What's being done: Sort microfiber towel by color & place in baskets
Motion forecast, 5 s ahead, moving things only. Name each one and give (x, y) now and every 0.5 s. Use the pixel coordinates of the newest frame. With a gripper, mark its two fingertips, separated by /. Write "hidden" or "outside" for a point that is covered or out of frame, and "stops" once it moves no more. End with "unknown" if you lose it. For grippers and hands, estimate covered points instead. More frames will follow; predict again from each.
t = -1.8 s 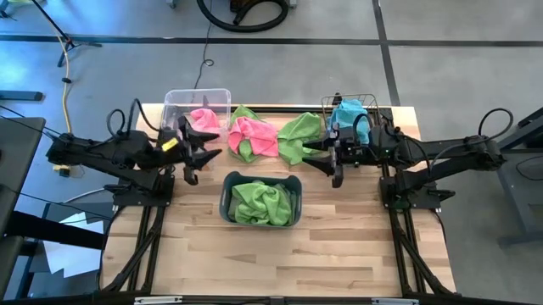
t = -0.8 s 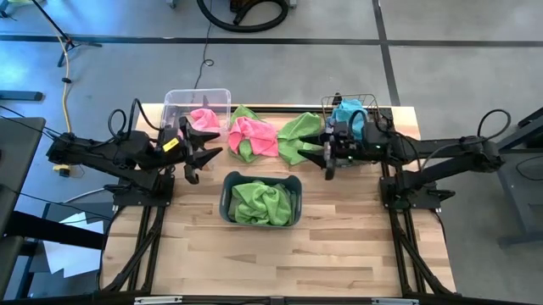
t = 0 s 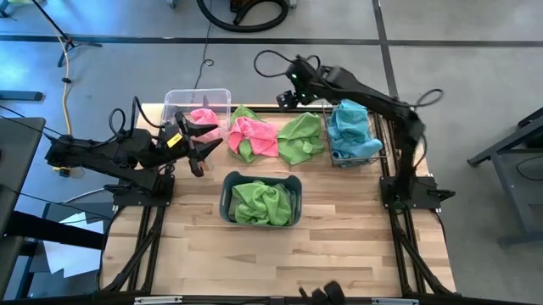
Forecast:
green microfiber towel: (300, 138) (300, 138) (300, 138) (300, 140) (302, 139) (302, 139) (292, 127) (277, 113) (267, 108) (274, 111) (296, 132)
robot's right gripper: (287, 101)/(298, 97) (295, 124)/(304, 119) (294, 136)/(302, 130) (294, 144)/(302, 138) (296, 143)/(301, 140) (299, 141)/(299, 141) (291, 129)/(291, 129) (272, 105)/(272, 105) (270, 105)/(270, 105) (279, 107)/(279, 107) (306, 130)/(306, 130)

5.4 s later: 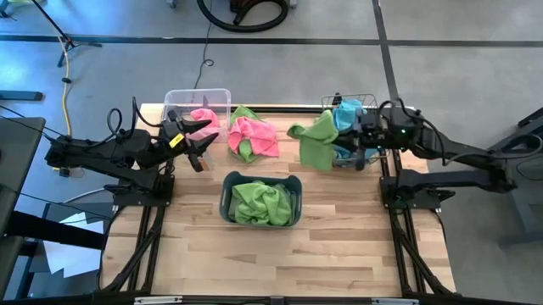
green microfiber towel: (315, 140) (305, 151) (288, 171) (277, 184) (270, 190) (262, 200) (263, 199) (263, 200) stops
robot's right gripper: (327, 138)/(327, 138) (318, 148)/(318, 148) (288, 173)/(288, 173) (286, 174)/(286, 174) (274, 181)/(274, 181) (264, 196)/(264, 196) (270, 195)/(270, 195) (266, 194)/(266, 194) (262, 196)/(262, 196) (263, 203)/(263, 203) (264, 205)/(264, 205)

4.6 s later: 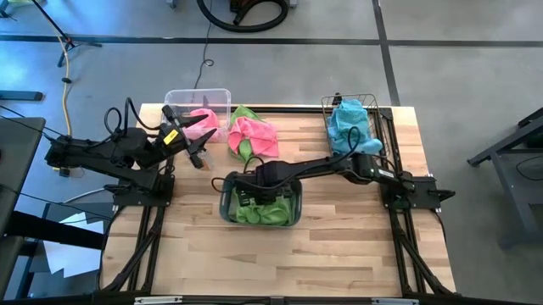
robot's left gripper: (209, 116)/(216, 128) (209, 116)/(216, 128) (209, 116)/(216, 128) (208, 115)/(216, 127) (208, 115)/(216, 127) (207, 114)/(215, 126) (215, 119)/(221, 131) (233, 122)/(239, 132) (247, 138)/(246, 148) (244, 134)/(244, 146) (255, 118)/(259, 128)
robot's right gripper: (263, 203)/(263, 203) (263, 205)/(264, 204) (258, 205)/(266, 204) (256, 203)/(268, 201) (254, 197)/(266, 195) (267, 171)/(279, 165) (306, 160)/(314, 152) (328, 166)/(331, 162) (310, 143)/(311, 137) (303, 140)/(305, 134) (304, 136)/(306, 128)

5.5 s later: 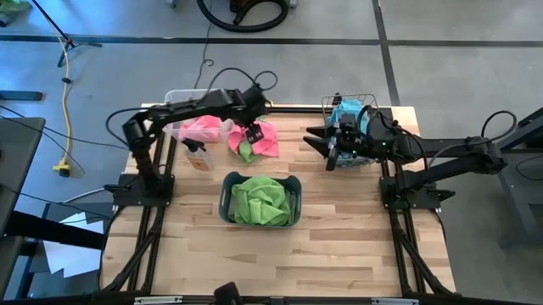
green microfiber towel: (246, 135) (246, 136) (246, 137) (246, 137) (249, 133) (250, 134) (251, 138) (252, 142) stops
robot's left gripper: (250, 119)/(256, 130) (251, 127)/(255, 137) (251, 131)/(255, 141) (252, 135)/(253, 137) (254, 123)/(254, 124) (255, 125)/(256, 128) (256, 125)/(258, 131) (258, 134)/(261, 142) (260, 134)/(264, 142) (262, 134)/(262, 134) (262, 123)/(262, 124)
robot's right gripper: (303, 138)/(306, 130) (293, 145)/(296, 139) (288, 147)/(290, 141) (288, 146)/(290, 139) (288, 146)/(290, 139) (288, 147)/(290, 140) (288, 147)/(290, 140) stops

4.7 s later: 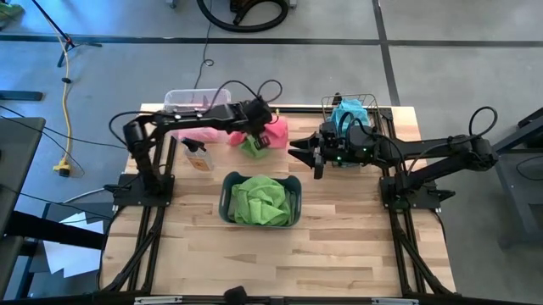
pink microfiber towel: (262, 130) (262, 139) (261, 145) (259, 139) (263, 110) (249, 106) (242, 117) (238, 129) (233, 142) (221, 112) (206, 72)
green microfiber towel: (255, 137) (255, 145) (255, 151) (257, 149) (261, 146) stops
robot's left gripper: (262, 127)/(262, 127) (260, 131)/(261, 133) (263, 138)/(265, 143) (263, 136)/(263, 136) (259, 101)/(259, 101) (238, 91)/(238, 91) (229, 121)/(229, 121) (225, 141)/(225, 141) (225, 138)/(225, 138) (214, 83)/(214, 83) (195, 55)/(195, 55)
robot's right gripper: (288, 151)/(290, 144) (288, 151)/(290, 144) (288, 152)/(290, 145) (288, 151)/(290, 144) (288, 144)/(290, 135) (292, 134)/(294, 124) (296, 132)/(298, 121) (297, 131)/(299, 121) (297, 132)/(299, 121) (296, 132)/(298, 122) (294, 136)/(296, 126)

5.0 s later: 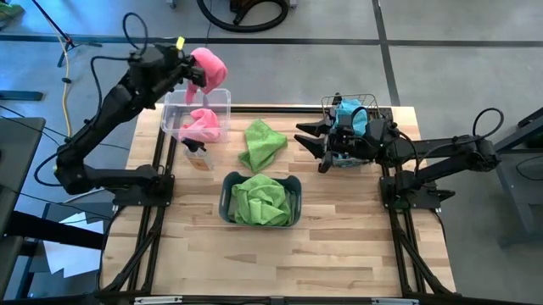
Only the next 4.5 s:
pink microfiber towel: (206, 72) (205, 92) (203, 111) (203, 117) (202, 121) (202, 125) stops
robot's left gripper: (195, 55)/(195, 55) (195, 77)/(195, 77) (193, 111)/(193, 111) (196, 112)/(196, 112) (201, 120)/(201, 120) (204, 125)/(204, 125) (204, 134)/(204, 134) (202, 132)/(208, 133) stops
robot's right gripper: (294, 136)/(296, 126) (294, 136)/(296, 126) (292, 141)/(294, 132) (292, 143)/(294, 133) (292, 146)/(294, 137) stops

